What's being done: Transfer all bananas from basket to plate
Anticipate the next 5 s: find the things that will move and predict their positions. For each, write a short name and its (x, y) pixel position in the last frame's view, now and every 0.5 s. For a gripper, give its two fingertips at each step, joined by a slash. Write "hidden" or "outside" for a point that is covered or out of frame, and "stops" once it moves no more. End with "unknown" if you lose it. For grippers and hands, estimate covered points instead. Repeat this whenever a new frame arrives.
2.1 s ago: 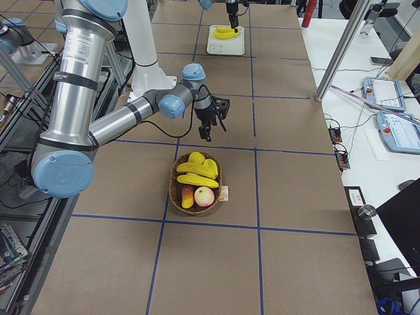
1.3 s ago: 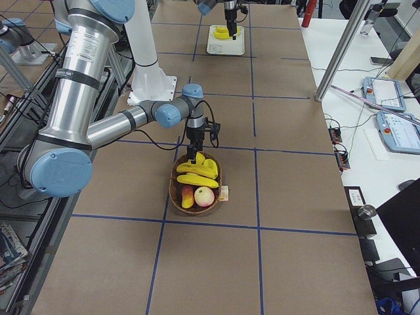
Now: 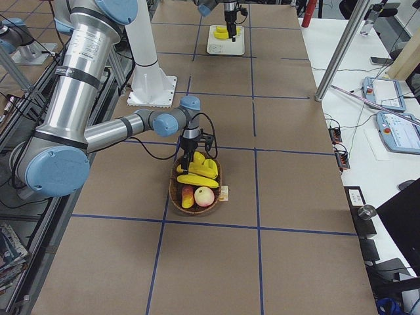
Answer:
yellow banana: (197, 169) (198, 166) (202, 154) (213, 124) (223, 94) (223, 78) (220, 66) (217, 57) (216, 56) (218, 54) (220, 53)
robot's left gripper: (230, 39)/(233, 43) (229, 41)/(232, 44) (228, 43)/(231, 46) (229, 43)/(232, 47) (232, 44)/(235, 46) (227, 49)/(229, 48) (222, 52)/(225, 48) (217, 58)/(219, 54) (216, 61)/(217, 58) (217, 61)/(217, 60) (218, 63)/(219, 62)
robot's right gripper: (190, 162)/(186, 174) (188, 165)/(186, 171) (190, 157)/(188, 163) (201, 132)/(201, 139) (217, 95)/(218, 102) (212, 69)/(213, 75) (207, 61)/(208, 68) (204, 57)/(205, 63) (203, 56)/(205, 62) (203, 54)/(205, 63) (202, 49)/(205, 64)

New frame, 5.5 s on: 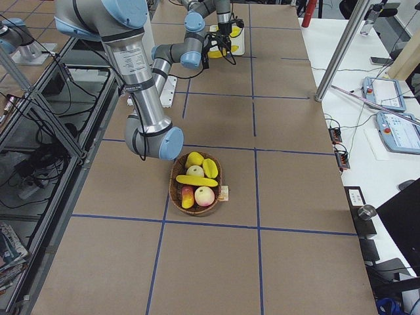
yellow banana: (223, 52) (225, 40) stops
robot's left gripper: (227, 58)/(228, 59) (227, 44)/(227, 47) (228, 38)/(228, 41) (229, 37)/(230, 41) (230, 33)/(232, 40) (234, 27)/(237, 36) (236, 28)/(240, 35) (235, 33)/(239, 40) stops
robot's right gripper: (205, 51)/(207, 66) (211, 57)/(213, 73) (213, 61)/(215, 76) (214, 61)/(215, 77) (215, 63)/(216, 79) (218, 77)/(218, 92) (211, 102)/(208, 117) (205, 129)/(202, 147) (198, 155)/(192, 174) (191, 168)/(186, 186) (187, 170)/(183, 188)

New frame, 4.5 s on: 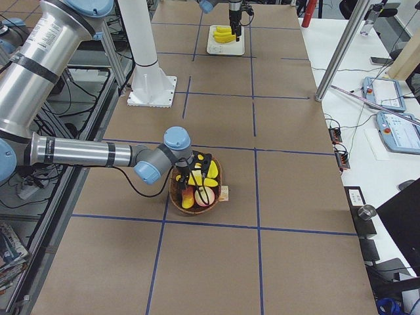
yellow banana: (198, 180) (198, 180) (198, 180) (199, 179) (200, 178) (202, 174) (212, 159) (232, 127) (236, 103) (234, 82) (231, 64)
robot's left gripper: (233, 36)/(237, 42) (233, 36)/(237, 42) (233, 36)/(237, 42) (233, 36)/(237, 42) (233, 35)/(237, 42) (233, 35)/(237, 41) (233, 36)/(237, 42) (233, 37)/(237, 43) (235, 40)/(238, 45) (238, 49)/(241, 49) (235, 57)/(238, 53)
robot's right gripper: (191, 168)/(187, 186) (187, 170)/(183, 188) (184, 171)/(180, 189) (184, 172)/(179, 189) (184, 177)/(182, 185) (187, 172)/(185, 180) (196, 158)/(194, 165) (218, 129)/(218, 136) (226, 93)/(227, 100) (222, 74)/(223, 80) (218, 66)/(219, 71)

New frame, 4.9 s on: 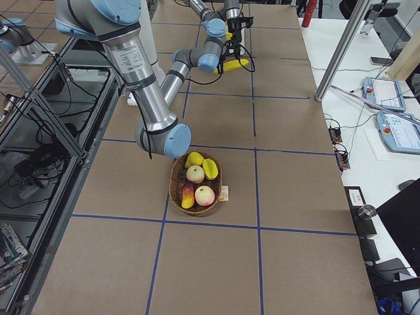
yellow banana: (232, 65) (229, 61) (229, 60) (229, 60) (229, 60) (229, 51) (229, 42) (228, 35) (227, 34) (226, 40) (226, 44)
robot's left gripper: (235, 56)/(238, 53) (234, 59)/(238, 54) (231, 63)/(234, 59) (231, 64)/(232, 63) (232, 65)/(234, 63) (239, 61)/(240, 61) (234, 46)/(235, 48) (229, 42)/(230, 44) (228, 40)/(230, 44) (232, 29)/(233, 36) (241, 8)/(241, 16)
robot's right gripper: (219, 66)/(220, 72) (217, 63)/(218, 69) (217, 62)/(218, 68) (216, 61)/(218, 68) (216, 54)/(218, 69) (223, 54)/(224, 70) (232, 67)/(232, 83) (235, 73)/(235, 88) (238, 77)/(237, 92) (246, 98)/(250, 111) (260, 134)/(268, 149)

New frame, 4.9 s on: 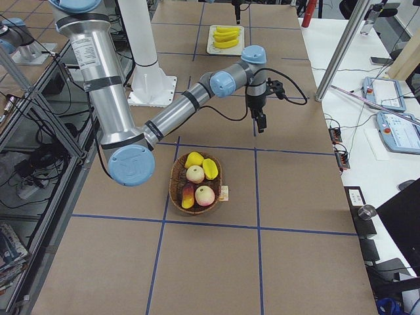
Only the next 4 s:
robot's left gripper: (240, 12)/(240, 19) outside/(242, 2) outside/(237, 3) stops
robot's right gripper: (257, 127)/(265, 142) (258, 174)/(267, 195) (246, 193)/(253, 217) (239, 203)/(243, 227) (235, 207)/(239, 232) (231, 210)/(232, 235) (228, 208)/(227, 234) (226, 210)/(225, 236) (225, 211)/(224, 236)

